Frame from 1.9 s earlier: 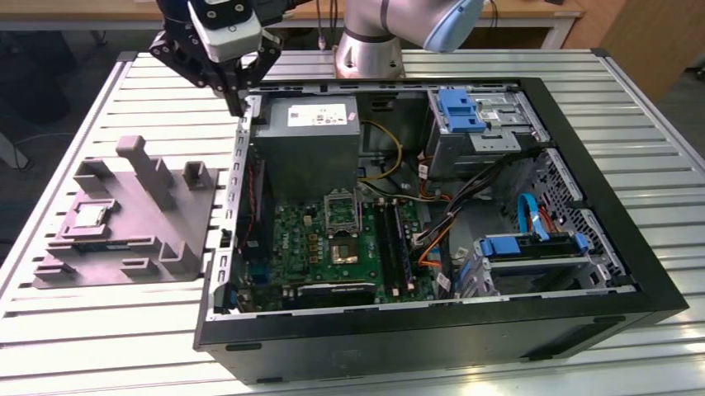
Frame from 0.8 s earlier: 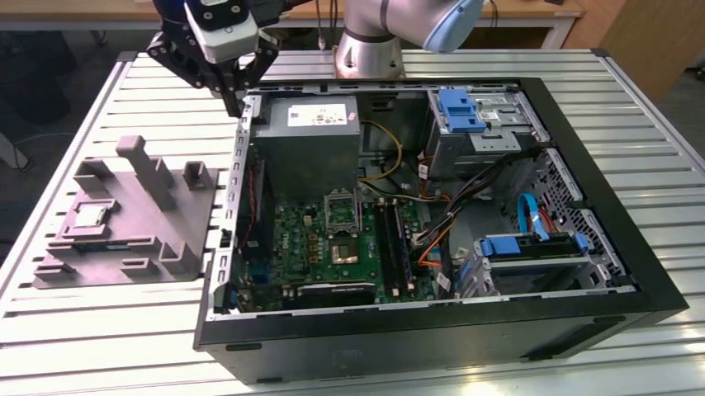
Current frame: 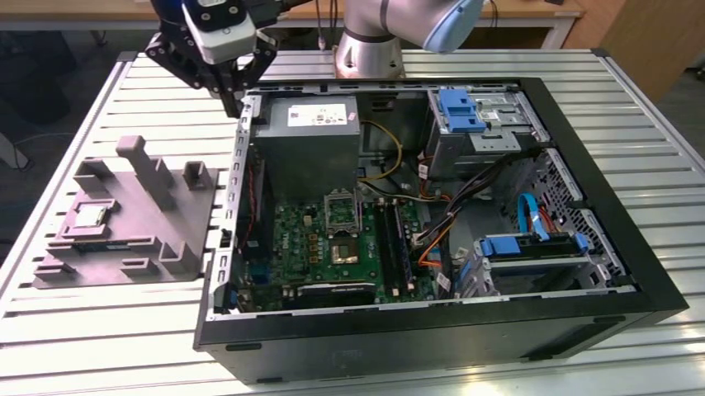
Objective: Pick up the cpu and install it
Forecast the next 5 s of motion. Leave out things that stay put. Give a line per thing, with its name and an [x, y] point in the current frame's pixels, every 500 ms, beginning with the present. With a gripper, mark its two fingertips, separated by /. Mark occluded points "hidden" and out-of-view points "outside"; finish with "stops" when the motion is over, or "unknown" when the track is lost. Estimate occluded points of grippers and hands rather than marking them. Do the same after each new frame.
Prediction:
gripper: [239, 118]/[238, 118] [238, 119]/[237, 119] [237, 119]/[237, 119] [233, 119]/[233, 119] [231, 120]/[230, 120] [229, 120]/[229, 120] [228, 121]/[228, 121] stops

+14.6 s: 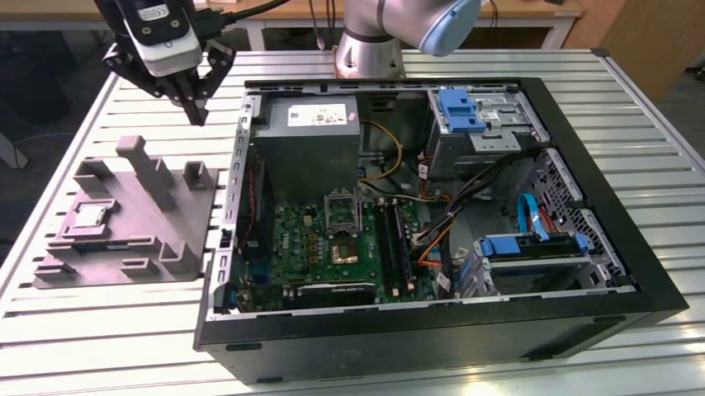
gripper: [203, 126]/[203, 126] [201, 126]/[200, 126] [199, 127]/[198, 127] [198, 127]/[197, 127] [196, 127]/[196, 127] [195, 127]/[194, 127] [194, 127]/[193, 127] [192, 128]/[192, 128] stops

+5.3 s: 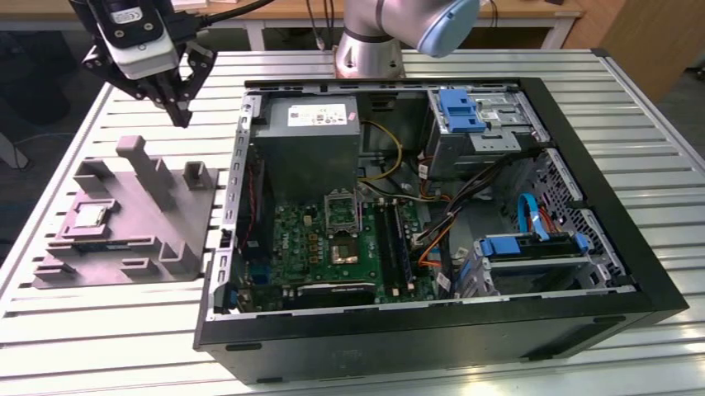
gripper: [187, 128]/[186, 128] [185, 128]/[185, 128] [184, 129]/[183, 129] [183, 129]/[182, 129] [182, 129]/[181, 129] [180, 129]/[180, 129] [179, 129]/[179, 129] [178, 129]/[177, 129] [176, 129]/[175, 129] stops

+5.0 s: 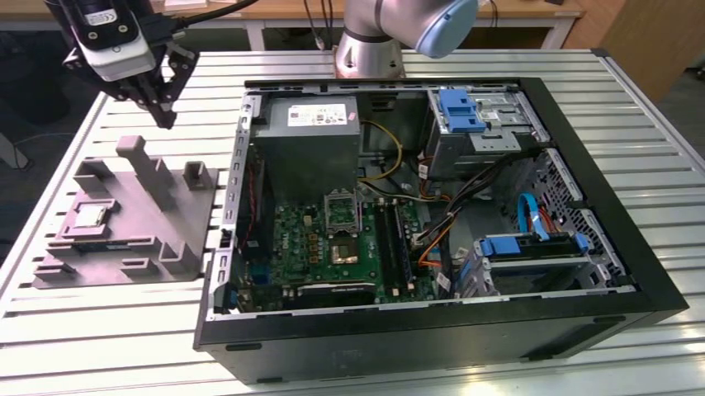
gripper: [172, 130]/[171, 130] [170, 130]/[169, 130] [168, 130]/[168, 130] [167, 130]/[166, 130] [165, 130]/[165, 130] [164, 130]/[163, 130] [163, 131]/[162, 131] [161, 131]/[161, 131] stops

